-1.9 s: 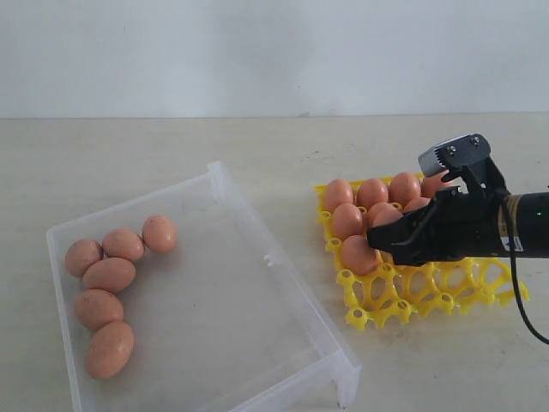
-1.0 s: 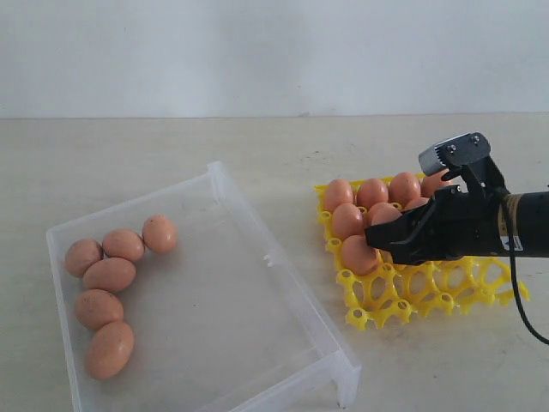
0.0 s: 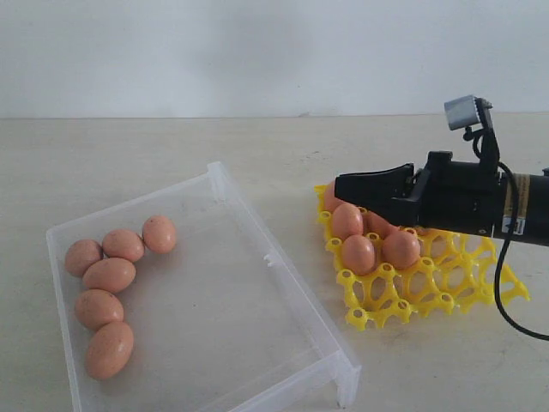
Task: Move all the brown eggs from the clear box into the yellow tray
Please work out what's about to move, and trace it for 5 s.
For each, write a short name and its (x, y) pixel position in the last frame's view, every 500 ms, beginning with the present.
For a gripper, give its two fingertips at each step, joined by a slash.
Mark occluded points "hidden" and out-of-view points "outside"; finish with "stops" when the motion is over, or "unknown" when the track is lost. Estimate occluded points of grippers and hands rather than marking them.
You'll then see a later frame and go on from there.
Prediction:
brown egg: (110, 350) (110, 350) (110, 350) (110, 350) (110, 350) (110, 350) hidden hidden hidden hidden (99, 339)
robot's right gripper: (337, 183)/(337, 183) (214, 192)/(215, 192) (129, 16)/(129, 16) (127, 70)/(127, 70) (303, 236)/(303, 236) (161, 359)/(156, 305) (136, 378)/(109, 327) (131, 369)/(94, 324) (135, 371)/(101, 328) (118, 380)/(84, 335) (110, 379)/(93, 336)

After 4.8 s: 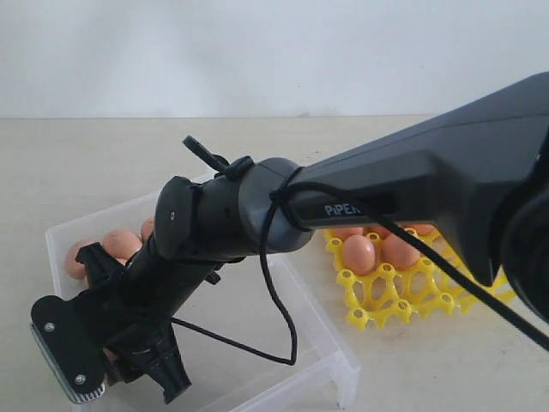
brown egg: (110, 350) (83, 323) (120, 288) (199, 248) hidden hidden hidden hidden hidden (466, 0) (462, 58)
robot's right gripper: (113, 378)/(89, 339) (84, 359)/(89, 311) (94, 289)/(124, 254) (149, 259)/(184, 234) (407, 155)/(440, 116) outside outside outside outside outside (441, 141)/(455, 148)

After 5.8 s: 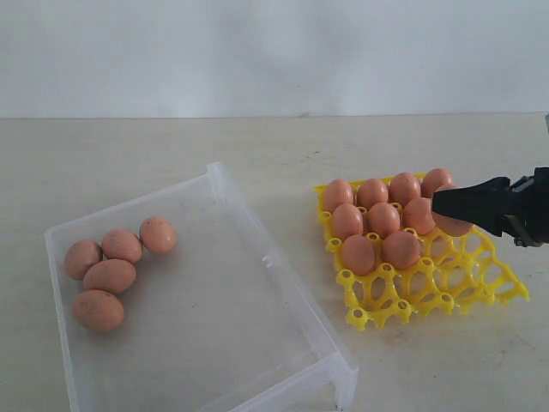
brown egg: (401, 249) (401, 249) (401, 249) (401, 249) (401, 249) (401, 249) (367, 250) stops
brown egg: (453, 212) (454, 210) (452, 220) (447, 225) (445, 219) (447, 221) (406, 246) (408, 248) (409, 250) stops
yellow egg tray: (415, 253) (415, 253) (415, 253) (415, 253) (415, 253) (415, 253) (393, 255) stops
robot's right gripper: (437, 201)/(456, 205) (438, 199)/(457, 204) (436, 209)/(455, 216) (431, 213)/(449, 220) (431, 207)/(448, 214) (432, 209)/(451, 215) (389, 242)/(411, 236) (386, 240)/(411, 232) (374, 221)/(402, 216) (370, 182)/(386, 182) (235, 212)/(235, 211)

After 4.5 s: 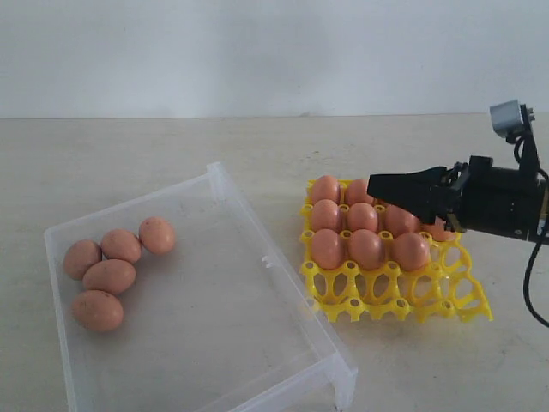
brown egg: (158, 235) (158, 235) (158, 235) (158, 235) (158, 235) (156, 235) (155, 235) (147, 227) (108, 187) (174, 173) (375, 171)
robot's right gripper: (370, 182)/(386, 182) (235, 212)/(235, 211) (200, 217)/(200, 216) (108, 211)/(139, 190) (146, 203)/(177, 193) (130, 217)/(160, 205) (138, 234)/(166, 222) (141, 233)/(169, 222) (113, 177)/(145, 167) (113, 189)/(151, 170) (404, 160)/(441, 160)

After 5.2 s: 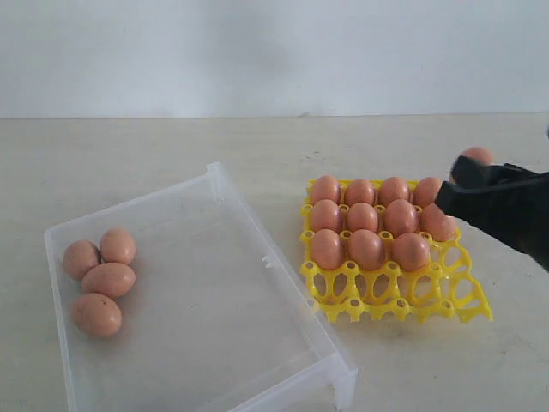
brown egg: (366, 249) (366, 249) (366, 249) (354, 245) (354, 245) (354, 245) (354, 245) (354, 245) (354, 245) hidden hidden
brown egg: (411, 251) (411, 251) (411, 251) (395, 247) (395, 247) (395, 247) (395, 247) (395, 247) (395, 247) hidden hidden
brown egg: (473, 168) (467, 237) (439, 232) (444, 231) (438, 234) (439, 248) (441, 252) stops
yellow egg tray: (391, 253) (391, 253) (391, 253) (378, 249) stops
robot's right gripper: (464, 163)/(502, 169) (454, 228)/(489, 230) (427, 221)/(456, 221) (432, 225)/(461, 222) (427, 228)/(455, 223) (427, 230)/(456, 225) (427, 221)/(456, 217) (455, 199)/(482, 202) (495, 235)/(495, 235) (413, 219)/(414, 219) (312, 254)/(312, 253)

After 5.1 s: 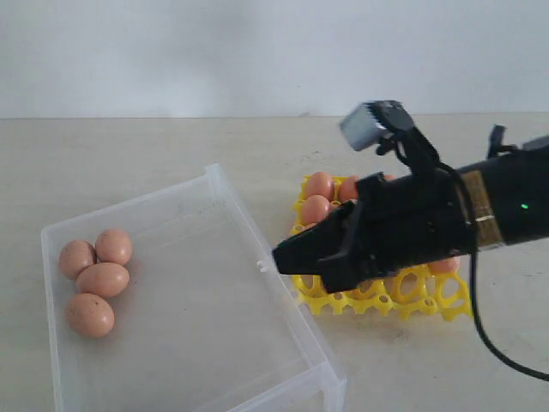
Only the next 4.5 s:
brown egg: (90, 315) (90, 315) (90, 315) (90, 315) hidden hidden hidden (63, 322) stops
brown egg: (102, 280) (102, 280) hidden hidden hidden hidden (81, 293) hidden hidden hidden
clear plastic box: (184, 305) (184, 305) (184, 305) (184, 305) (175, 307) (163, 310) (152, 312) stops
robot's right gripper: (278, 258)/(278, 257) (90, 259)/(91, 259) (67, 322)/(93, 276) (92, 343)/(114, 298) (65, 340)/(88, 295) (46, 337)/(69, 304) (8, 291)/(38, 258) (80, 347)/(109, 316) (81, 358)/(110, 326) (81, 360)/(109, 327)

